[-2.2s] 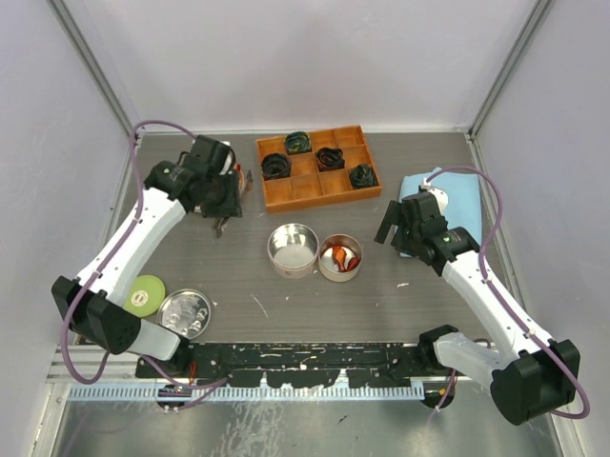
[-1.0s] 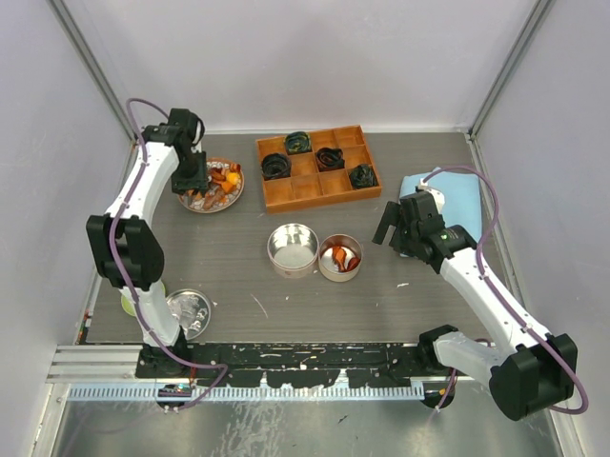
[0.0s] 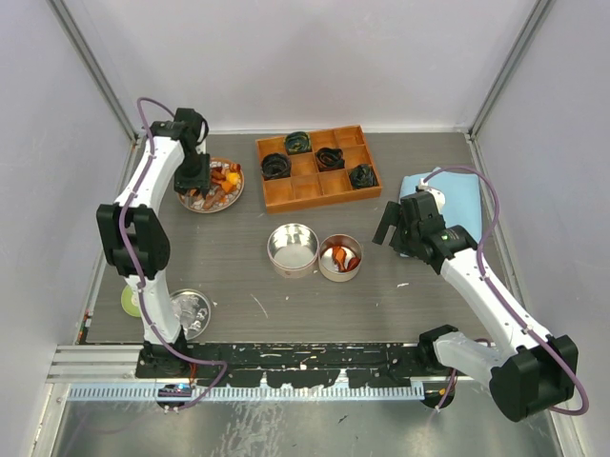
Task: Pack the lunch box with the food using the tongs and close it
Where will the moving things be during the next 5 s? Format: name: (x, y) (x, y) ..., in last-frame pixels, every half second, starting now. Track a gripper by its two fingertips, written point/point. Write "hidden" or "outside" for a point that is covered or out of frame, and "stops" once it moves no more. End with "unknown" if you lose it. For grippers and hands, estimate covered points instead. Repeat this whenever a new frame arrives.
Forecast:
metal tongs: (196, 179) (196, 180) (196, 180) (193, 175) (189, 181) (222, 194) (297, 244) (303, 252) (306, 257) (298, 249) (282, 228)
white sushi roll with dark rim: hidden hidden hidden hidden hidden (245, 176) (329, 226) (330, 239) (328, 249) (327, 254) (327, 254)
robot's left gripper: (190, 197)/(203, 196) (190, 196)/(203, 196) (191, 196)/(201, 196) (189, 191)/(199, 190) (188, 195)/(198, 194) (220, 205)/(229, 204) (295, 253)/(303, 255) (302, 271)/(310, 275) (297, 265)/(311, 272) (294, 258)/(308, 265) (273, 235)/(288, 239)

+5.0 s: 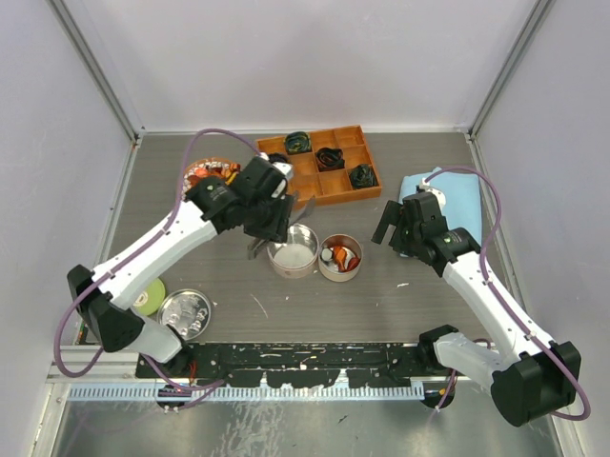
metal tongs: (281, 227) (250, 206) (226, 187) (227, 182) (224, 182) (223, 184) stops
robot's left gripper: (270, 234)/(285, 237) (224, 214)/(239, 213) (218, 201)/(233, 198) (221, 191)/(235, 189) (217, 196)/(230, 195) (216, 194)/(229, 193) (217, 197)/(229, 197) (215, 196)/(228, 197) stops

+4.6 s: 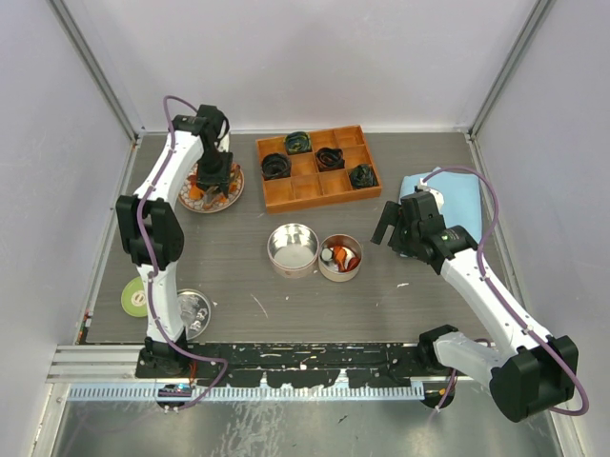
metal tongs: (220, 187) (219, 188) (217, 185) (216, 182) (250, 196) (292, 232) (310, 260) (308, 263) (307, 255) (273, 217) (240, 196)
round yellow food piece: (233, 178) (232, 177) (229, 175) (230, 172) (272, 183) (317, 218) (331, 250) (330, 260) (332, 265) stops
robot's left gripper: (213, 195)/(225, 195) (214, 197)/(224, 198) (212, 195)/(221, 195) (209, 190)/(218, 189) (232, 194)/(241, 194) (300, 257)/(309, 260) (303, 267)/(312, 271) (298, 269)/(312, 277) (300, 265)/(311, 271) (269, 219)/(281, 221) (234, 208)/(246, 206)

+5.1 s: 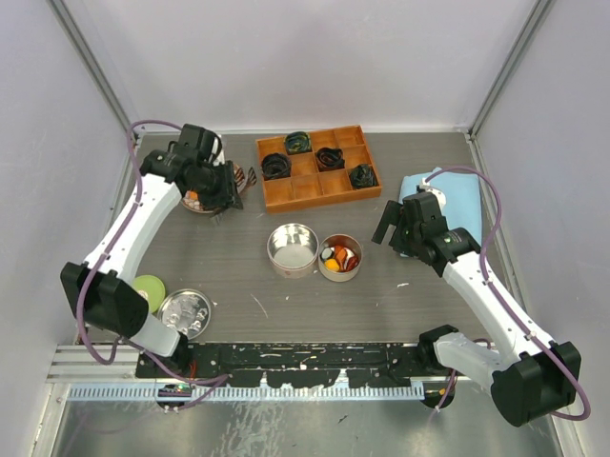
metal tongs: (232, 193) (217, 187) (208, 183) (209, 183) (210, 184) (210, 184) (208, 183) (206, 182) (206, 183) (234, 198) (292, 236)
robot's left gripper: (228, 208)/(240, 205) (208, 197)/(220, 193) (203, 196)/(216, 192) (204, 199)/(218, 195) (205, 197)/(219, 194) (206, 196)/(219, 193) (208, 197)/(216, 194) (205, 198)/(213, 195) (204, 193)/(211, 191) (229, 204)/(236, 202) (299, 253)/(306, 254)

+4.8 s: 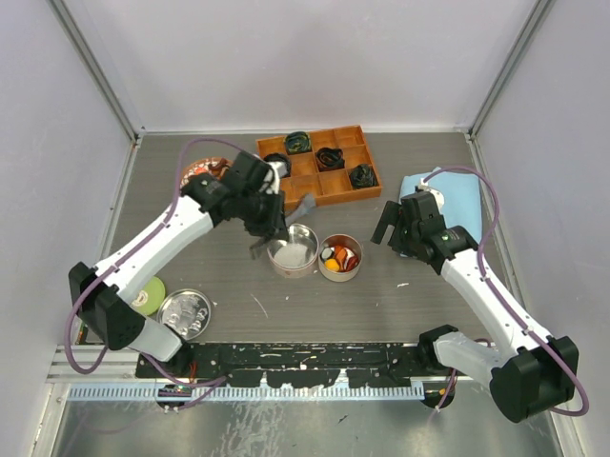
metal tongs: (283, 225) (311, 259) (320, 271) (319, 270) (299, 242) (247, 200) (215, 177) (208, 169) (209, 166) (211, 171) (210, 183)
robot's left gripper: (280, 237)/(287, 237) (311, 274)/(318, 276) (315, 280)/(324, 283) (310, 281)/(324, 286) (293, 254)/(306, 257) (235, 204)/(249, 201) (210, 191)/(223, 188) (204, 175)/(216, 174) (205, 179)/(217, 179) (206, 178)/(217, 178) (205, 194)/(216, 194)

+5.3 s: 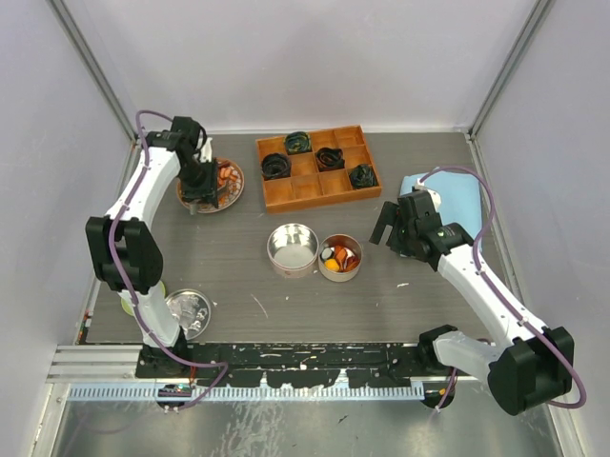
metal tongs: (208, 190) (209, 192) (211, 194) (210, 192) (222, 191) (279, 226) (315, 260) (318, 262) (296, 246) (238, 208) (212, 193)
orange food chunk: (227, 189) (227, 188) (226, 187) (223, 184) (240, 179) (306, 212) (343, 254) (345, 261) stops
robot's left gripper: (204, 206)/(216, 205) (207, 206)/(220, 206) (209, 208)/(219, 208) (208, 204)/(217, 203) (217, 202)/(225, 201) (278, 239)/(287, 242) (309, 269)/(318, 275) (309, 264)/(323, 273) (296, 248)/(309, 254) (226, 224)/(240, 224) (209, 203)/(223, 201)

